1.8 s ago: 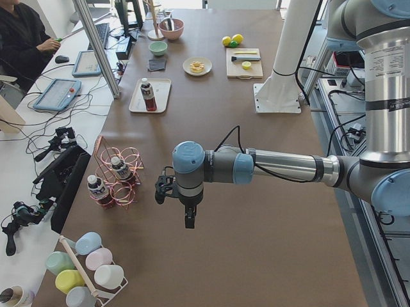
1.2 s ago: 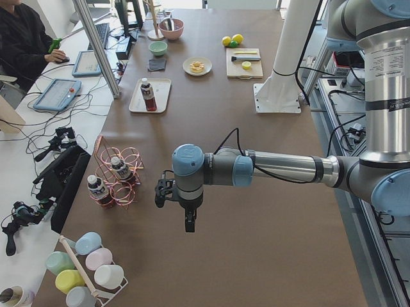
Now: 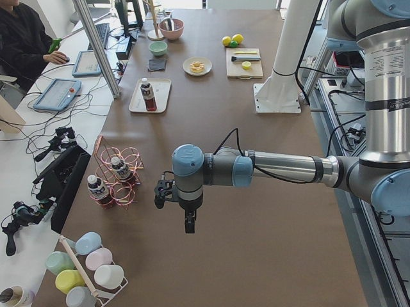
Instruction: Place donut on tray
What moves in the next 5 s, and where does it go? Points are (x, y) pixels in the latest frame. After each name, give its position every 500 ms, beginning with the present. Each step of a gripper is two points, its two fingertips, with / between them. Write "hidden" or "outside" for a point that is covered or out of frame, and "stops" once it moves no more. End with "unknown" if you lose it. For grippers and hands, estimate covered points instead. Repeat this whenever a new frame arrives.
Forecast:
right gripper: outside outside outside outside outside (195, 31)/(196, 30) (197, 42)/(198, 40) (198, 53)/(200, 50) (200, 57)/(201, 54) (201, 61)/(202, 59) (199, 59)/(200, 58)

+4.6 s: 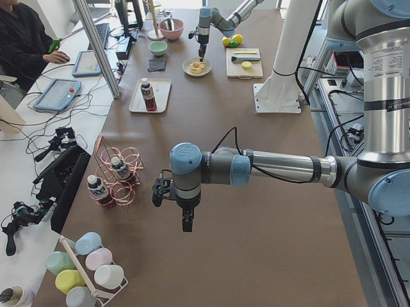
cream plate with donut: (197, 67) (194, 65) (189, 64) (172, 70) (156, 76) (153, 81) (149, 86) stops
right gripper: (201, 61)/(202, 59) (199, 59)/(200, 57) (194, 58)/(196, 57) (179, 64)/(181, 62) (165, 69)/(166, 68) (162, 73)/(163, 72) (159, 77)/(160, 76) (162, 71)/(166, 69) (165, 65)/(171, 62) (170, 58)/(178, 54) (191, 40)/(195, 34)

